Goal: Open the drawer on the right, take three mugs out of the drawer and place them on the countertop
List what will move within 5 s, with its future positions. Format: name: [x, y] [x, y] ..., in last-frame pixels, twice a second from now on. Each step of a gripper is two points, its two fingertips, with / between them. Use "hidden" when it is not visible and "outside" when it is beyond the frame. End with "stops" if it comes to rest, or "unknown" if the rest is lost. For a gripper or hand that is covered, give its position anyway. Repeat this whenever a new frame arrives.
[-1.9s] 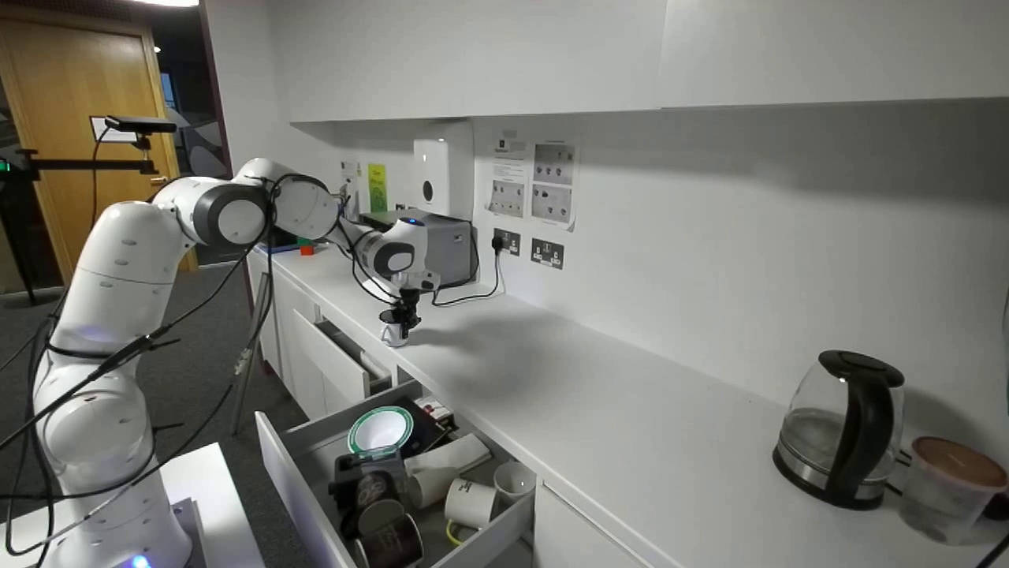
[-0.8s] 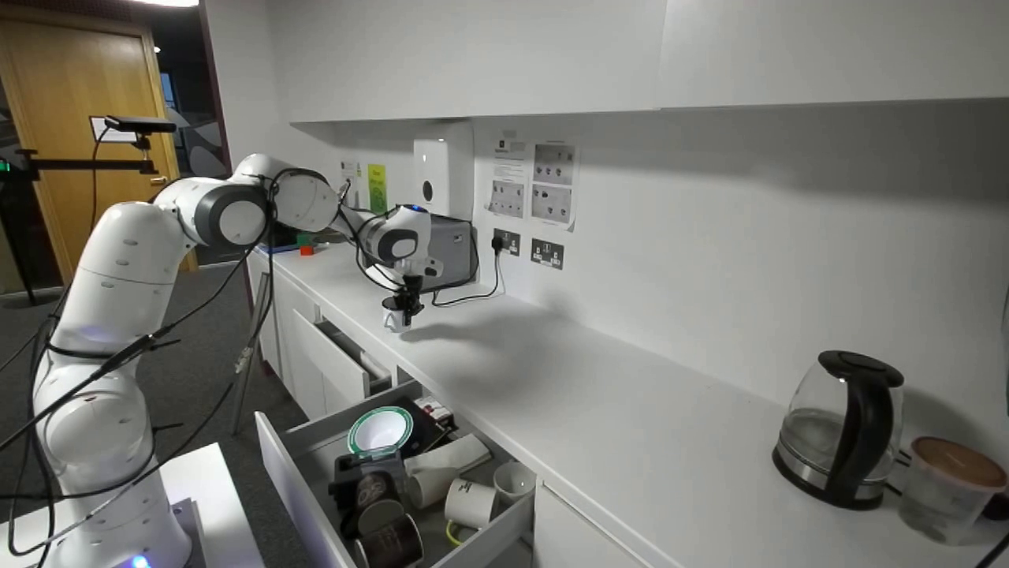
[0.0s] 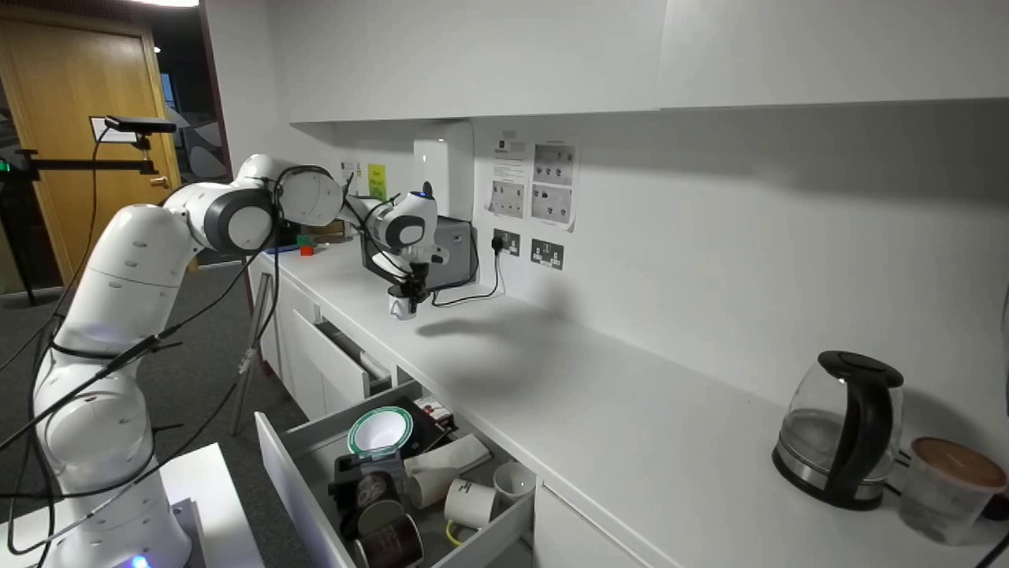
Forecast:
small white mug with dark rim: [400, 305] [405, 308] [409, 315] [411, 322] stops
gripper: [412, 313]/[411, 313] [418, 316]/[417, 316] [420, 324]/[419, 323] [420, 333]/[419, 332] [421, 333]/[419, 332] [426, 336]/[414, 326] [432, 323]/[415, 310] [435, 296]/[417, 284] [418, 301]/[396, 291] [394, 334]/[369, 323] [370, 360]/[345, 346]

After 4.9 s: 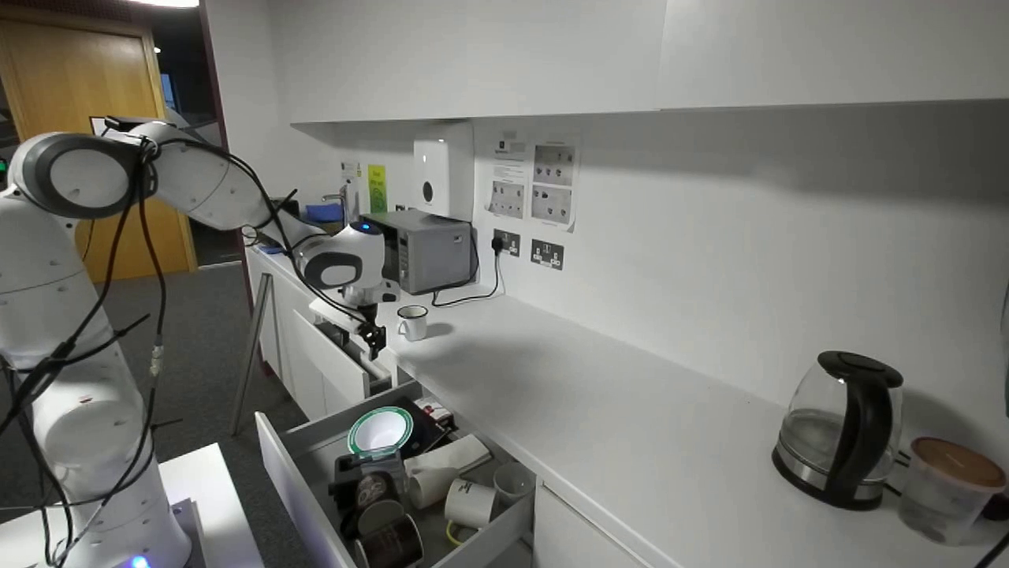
gripper: [373, 359]/[347, 345] [370, 360]/[345, 345] [370, 360]/[345, 345] [370, 363]/[345, 348] [379, 370]/[354, 354] [389, 387]/[364, 369] [396, 407]/[372, 387] [409, 417]/[382, 401] [425, 417]/[399, 407] [431, 422]/[406, 416] [433, 427]/[408, 425]

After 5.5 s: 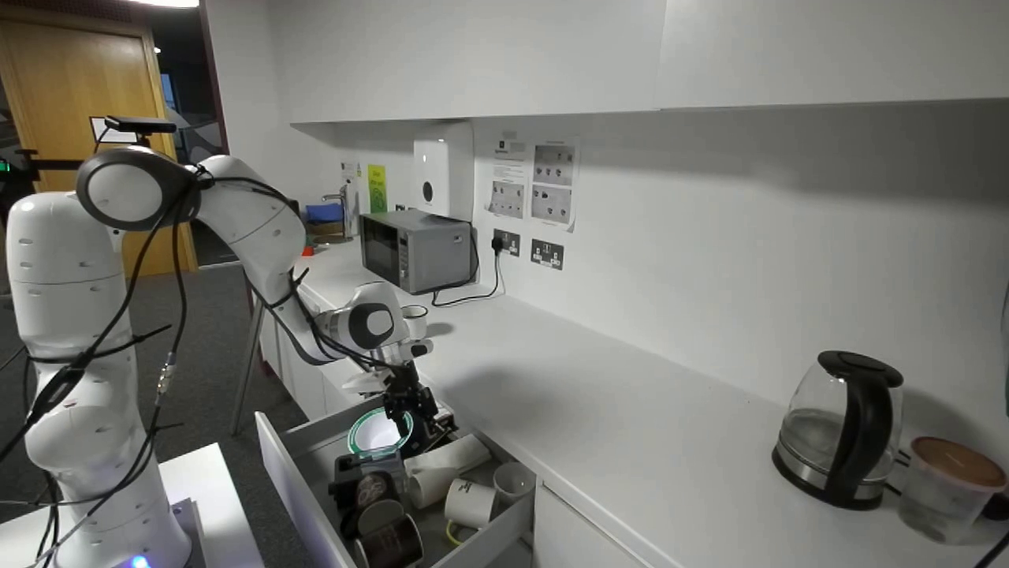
gripper: [432, 435]/[407, 435] [434, 448]/[409, 450] [440, 444]/[416, 448] [443, 443]/[420, 450] [443, 444]/[421, 452] [443, 444]/[420, 452] [441, 447]/[419, 454] [446, 450]/[423, 457] [454, 452]/[431, 459] [460, 452]/[436, 462] [464, 456]/[438, 468]

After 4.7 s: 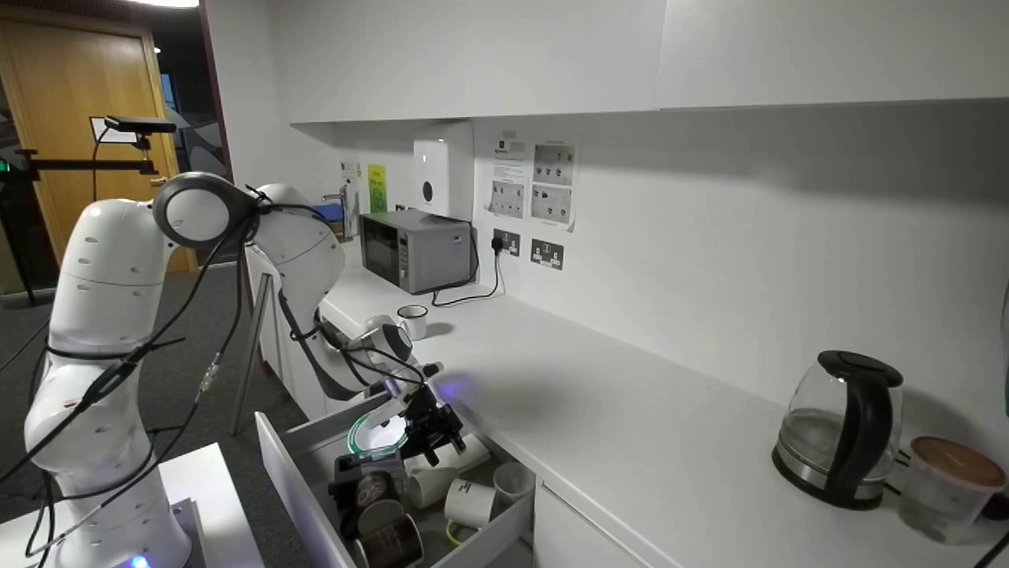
gripper: [462, 452]/[437, 463] [465, 459]/[439, 472] [469, 466]/[443, 480] [471, 472]/[444, 486] [476, 471]/[449, 487] [480, 469]/[453, 486] [483, 468]/[456, 486] [486, 472]/[459, 490] [485, 484]/[465, 496] [486, 488]/[481, 492] [487, 493]/[483, 496]

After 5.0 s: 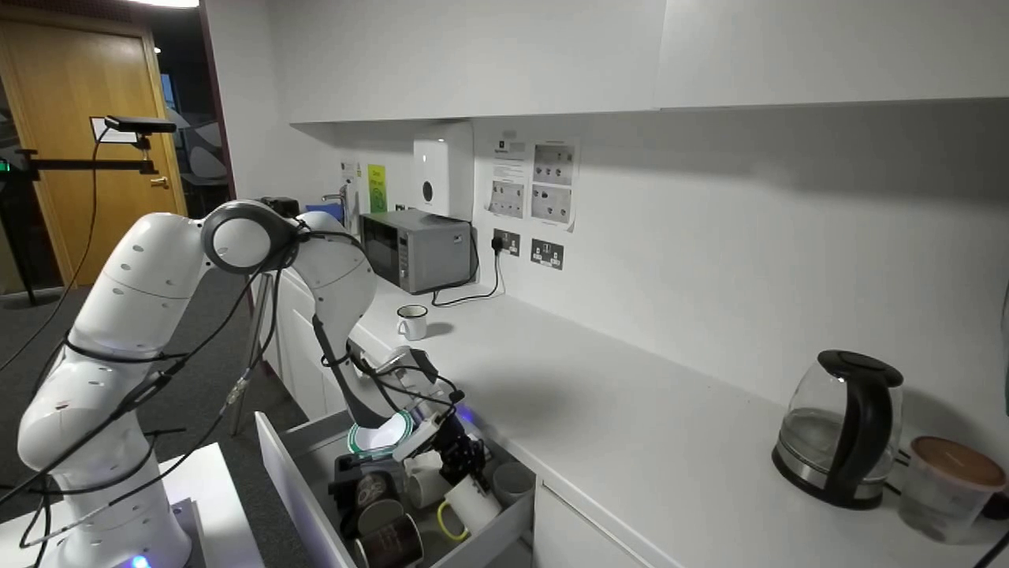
white mug with yellow handle: [470, 506] [465, 497] [460, 488] [453, 477] [440, 465] [428, 448] [417, 426] [412, 406] [407, 385] [408, 367] [407, 350]
gripper: [487, 493]/[483, 496] [483, 491]/[480, 493] [479, 478]/[475, 480] [469, 470]/[466, 471] [455, 461]/[452, 461] [441, 448]/[439, 447] [428, 426]/[426, 425] [418, 405]/[416, 404] [418, 385]/[416, 385] [420, 367]/[418, 366] [417, 353]/[416, 352]

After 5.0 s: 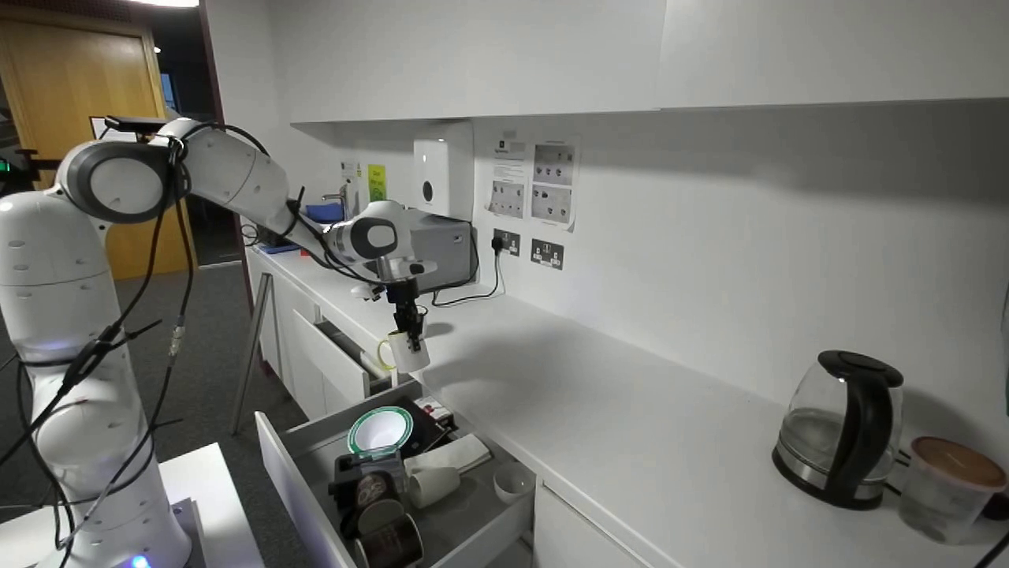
white mug with yellow handle: [407, 350] [412, 338] [416, 327] [416, 320] [415, 323] [413, 337] [410, 342] [417, 331] [426, 320] [434, 316] [438, 317]
gripper: [417, 353]/[416, 352] [423, 341]/[421, 340] [427, 330]/[425, 330] [427, 327]/[425, 325] [427, 329]/[425, 328] [426, 340]/[424, 339] [422, 347]/[420, 346] [427, 337]/[425, 336] [443, 318]/[440, 318] [450, 313]/[447, 313] [454, 316]/[450, 316]

